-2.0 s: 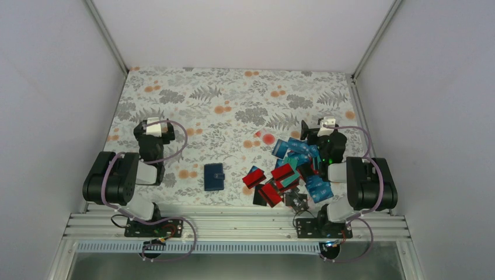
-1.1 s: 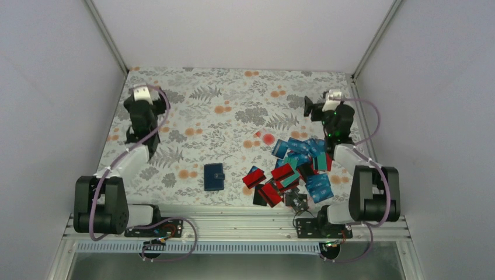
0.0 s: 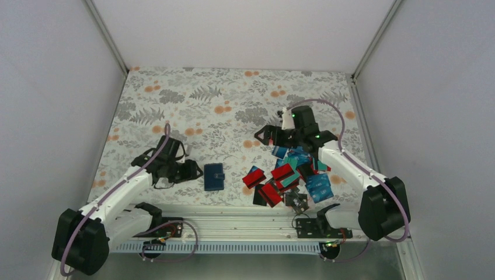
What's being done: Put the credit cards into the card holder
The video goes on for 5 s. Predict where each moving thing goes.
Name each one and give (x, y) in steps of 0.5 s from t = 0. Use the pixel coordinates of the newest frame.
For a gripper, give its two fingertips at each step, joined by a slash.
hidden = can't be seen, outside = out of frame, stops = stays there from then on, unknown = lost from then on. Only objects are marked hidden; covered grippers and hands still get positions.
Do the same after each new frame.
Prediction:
robot's left gripper: (193, 175)/(202, 173) (201, 182)/(207, 180) (207, 179)/(207, 179) (208, 178)/(209, 178) (210, 175)/(210, 175) (210, 174)/(210, 174) stops
robot's right gripper: (255, 135)/(272, 138) (235, 155)/(252, 154) (225, 163)/(240, 161) (215, 176)/(228, 172) (217, 174)/(231, 171) (219, 171)/(233, 167) (236, 168)/(251, 164) (235, 161)/(249, 157) (226, 165)/(239, 162) (224, 166)/(235, 163) (232, 165)/(234, 164)

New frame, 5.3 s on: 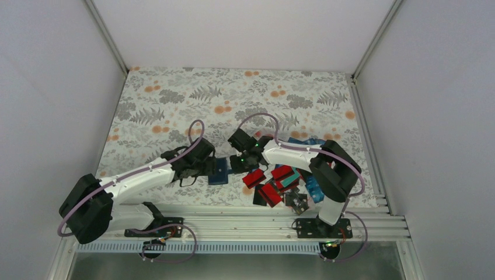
navy blue card holder: (217, 171) (219, 171) (221, 170) (221, 169) (221, 168) (218, 165) (217, 163) (218, 162) (221, 162) stops
robot's left gripper: (200, 166)/(215, 166) (209, 168)/(231, 171) (212, 168)/(231, 171) (211, 167)/(221, 168) (206, 168)/(209, 168) (203, 166)/(205, 166) (202, 166)/(204, 165) (205, 165)/(207, 164) (209, 164)/(210, 164) (201, 164)/(206, 163) (224, 149)/(229, 149)
robot's right gripper: (235, 168)/(236, 168) (236, 163)/(237, 163) (236, 163)/(237, 163) (238, 163)/(239, 163) (240, 164)/(241, 164) (245, 160)/(246, 160) (244, 155)/(245, 154) (234, 143)/(244, 142) (225, 155)/(226, 154) (226, 162)/(226, 162) (226, 161)/(227, 161)

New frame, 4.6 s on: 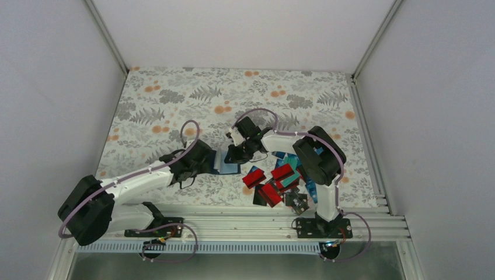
robot's left gripper: (199, 163)/(205, 162) (227, 150)/(231, 150) (227, 158)/(230, 158) (211, 166)/(214, 166) (217, 164)/(221, 164) (229, 162)/(232, 163) (254, 172)/(256, 174) (273, 182)/(275, 184) (270, 183)/(273, 185) (269, 187)/(273, 190) (270, 187)/(273, 190)
robot's right gripper: (226, 162)/(226, 162) (226, 161)/(227, 161) (227, 163)/(228, 163) (218, 165)/(219, 165) (215, 164)/(219, 164) (229, 152)/(235, 151) (258, 177)/(275, 178) (270, 202)/(288, 206) (269, 206)/(286, 212) (267, 208)/(284, 215) (264, 205)/(280, 213)

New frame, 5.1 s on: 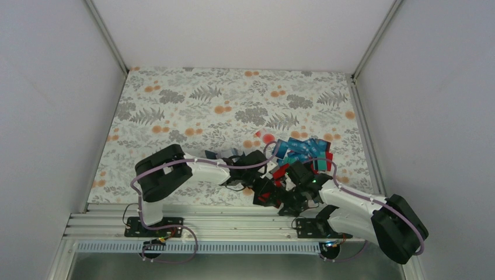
red credit card: (269, 197) (267, 199) (265, 196) (261, 175) (259, 120) (254, 101) (248, 104) (243, 107) (238, 109) stops
robot's left gripper: (270, 188)/(273, 191) (270, 193)/(272, 195) (269, 192)/(272, 195) (255, 157)/(260, 160) (231, 120)/(243, 121) (216, 103)/(229, 100) (219, 104)/(229, 98) (228, 103)/(236, 96) (232, 106)/(237, 102) (235, 106)/(235, 106) (232, 106)/(232, 106)
robot's right gripper: (264, 205)/(279, 213) (267, 206)/(276, 211) (271, 204)/(272, 205) (264, 180)/(264, 180) (262, 133)/(263, 133) (260, 111)/(260, 110) (258, 108)/(259, 108) (247, 114)/(248, 113) (242, 113)/(243, 113) (243, 114)/(244, 113) (232, 127)/(243, 114)

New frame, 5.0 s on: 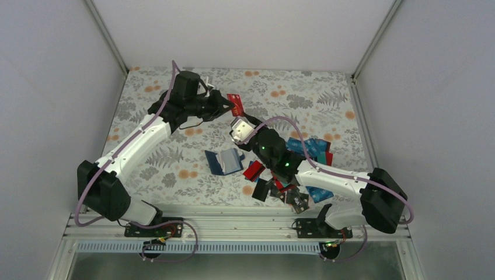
red credit card: (236, 105) (220, 136) (210, 153) (210, 154) (209, 155) (208, 155) (204, 155) (200, 155) (209, 146) (213, 154) (214, 156)
robot's left gripper: (233, 106)/(233, 105) (217, 137)/(217, 137) (209, 152)/(209, 152) (206, 156)/(207, 156) (207, 155)/(207, 155) (207, 155)/(208, 155) (203, 154)/(203, 154) (198, 156)/(198, 156) (208, 146)/(208, 146) (212, 155)/(212, 155) (213, 157)/(213, 157)
robot's right gripper: (233, 125)/(244, 113) (233, 137)/(246, 127) (229, 161)/(237, 161) (229, 164)/(238, 165) (230, 165)/(240, 166) (228, 163)/(233, 164) (216, 161)/(220, 160) (208, 168)/(215, 168) (207, 170)/(215, 169) (208, 171)/(215, 170) (208, 165)/(217, 164)

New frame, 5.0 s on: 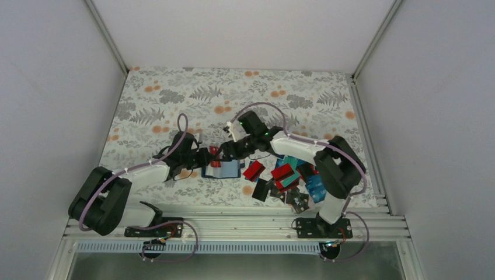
red credit card: (214, 156) (215, 156) (216, 157) (217, 159) (216, 162) (215, 164) (215, 165) (215, 166) (217, 168) stops
robot's left gripper: (213, 157)/(213, 157) (214, 157)/(214, 157) (214, 157)/(215, 157) (216, 159)/(216, 159) (214, 162)/(214, 162) (213, 164)/(213, 164) (214, 165)/(214, 165) (215, 167)/(215, 167) (216, 168)/(216, 168) stops
robot's right gripper: (214, 159)/(223, 158) (229, 160)/(239, 159) (237, 163)/(246, 162) (240, 165)/(242, 165) stops

